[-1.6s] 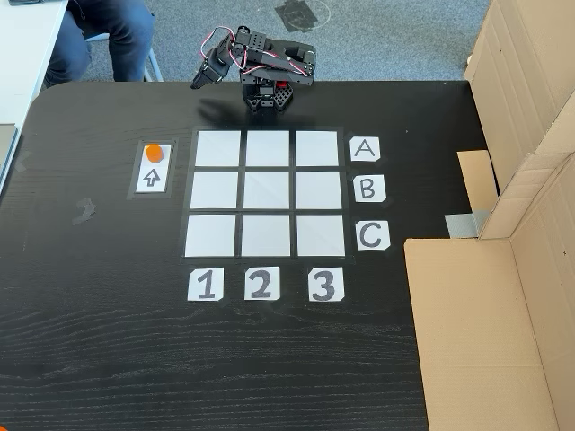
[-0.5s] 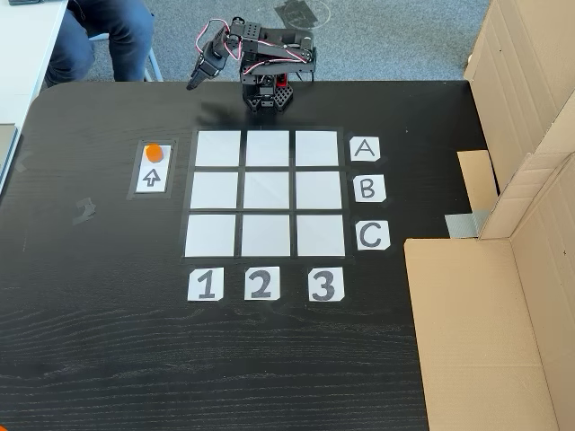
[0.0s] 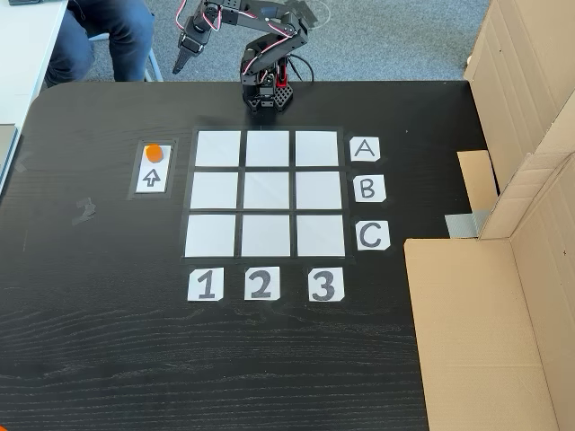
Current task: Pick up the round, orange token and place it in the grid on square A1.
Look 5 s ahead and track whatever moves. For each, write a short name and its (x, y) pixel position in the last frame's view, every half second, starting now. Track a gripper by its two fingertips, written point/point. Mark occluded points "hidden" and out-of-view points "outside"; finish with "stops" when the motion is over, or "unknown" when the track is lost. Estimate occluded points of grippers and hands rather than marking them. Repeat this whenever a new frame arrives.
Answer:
round orange token: (154, 153) (154, 153) (154, 153) (154, 153) (154, 153) (154, 153) (154, 153) (154, 153) (150, 149) (147, 146) (146, 125)
gripper: (178, 67)/(183, 55) (166, 73)/(170, 58) (159, 97)/(161, 81) (155, 125)/(155, 107) (152, 141)/(152, 122) (156, 150)/(155, 131) (157, 154)/(156, 134) (158, 155)/(157, 137) (158, 156)/(157, 146) (155, 154)/(155, 145) (150, 129)/(150, 120)

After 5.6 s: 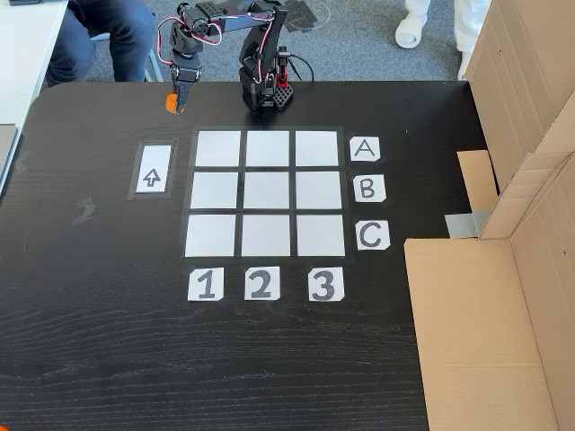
round orange token: (174, 103) (207, 115) (223, 124) (223, 131) (220, 136) (217, 140) stops
gripper: (180, 108)/(178, 100) (217, 119)/(212, 112) (231, 126)/(225, 118) (227, 134)/(221, 126) (224, 140)/(219, 132) (221, 143)/(216, 135) (220, 146)/(215, 137) (220, 146)/(215, 137) (221, 146)/(211, 128) (221, 143)/(210, 125) (214, 136)/(205, 118)

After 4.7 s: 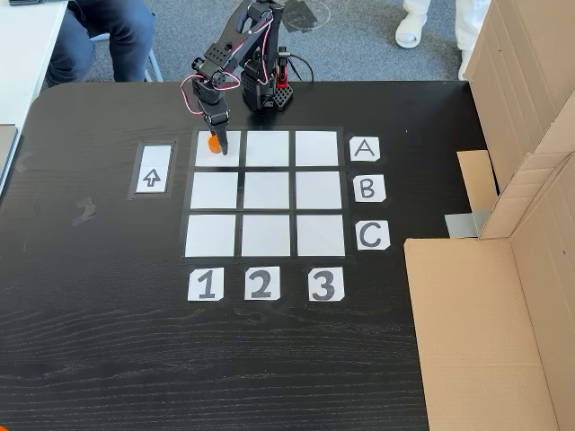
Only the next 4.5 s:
gripper: (219, 141)/(209, 123) (209, 128)/(200, 111) (190, 97)/(186, 84) (178, 57)/(182, 42) (186, 56)/(193, 44) (188, 63)/(192, 57) (190, 76)/(191, 73) (191, 80)/(192, 79) stops

